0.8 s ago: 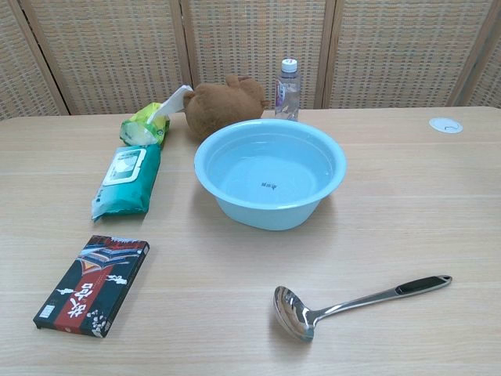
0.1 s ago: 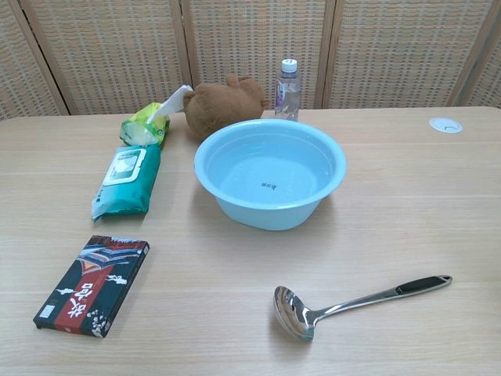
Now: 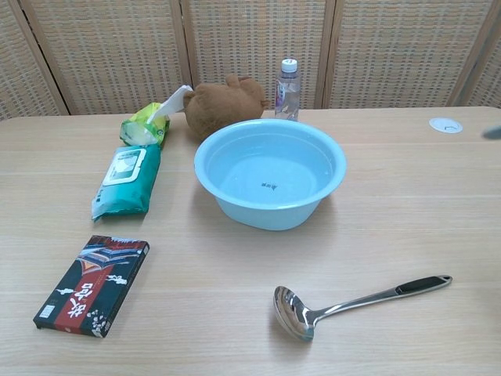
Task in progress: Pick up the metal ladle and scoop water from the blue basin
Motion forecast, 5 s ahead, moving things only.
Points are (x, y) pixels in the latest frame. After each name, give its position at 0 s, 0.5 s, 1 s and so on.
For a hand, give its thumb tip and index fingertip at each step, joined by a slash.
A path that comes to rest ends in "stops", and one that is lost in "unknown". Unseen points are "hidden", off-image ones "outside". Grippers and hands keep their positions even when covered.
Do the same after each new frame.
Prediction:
metal ladle with black grip: (351, 305) (351, 305) (351, 305) (351, 305) (351, 305) (353, 307) (352, 305) (343, 280) (325, 210) (314, 150) (311, 121)
five-fingered robot hand: (499, 188)/(485, 135) (438, 286)/(391, 244) (426, 292)/(388, 260) (414, 298)/(385, 274) (407, 301)/(384, 282) (406, 301)/(389, 286) (407, 291)/(396, 279) (403, 255)/(390, 243) (383, 185)/(371, 174) (367, 127)/(356, 118) (358, 98)/(349, 91)

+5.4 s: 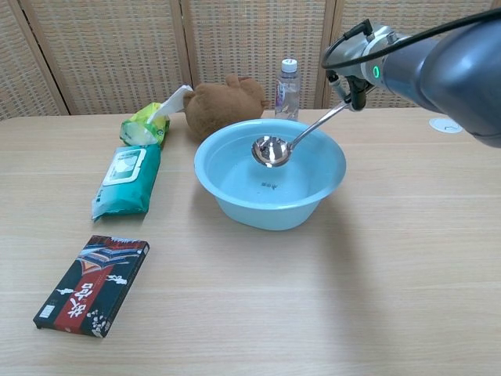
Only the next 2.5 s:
metal ladle with black grip: (306, 132) (317, 139) (321, 161) (331, 158) (326, 125) (330, 110)
five-fingered robot hand: (351, 107)/(344, 100) (354, 106)/(344, 98) (368, 134)/(356, 125) (373, 130)/(364, 122) (367, 104)/(360, 96) (372, 85)/(366, 78)

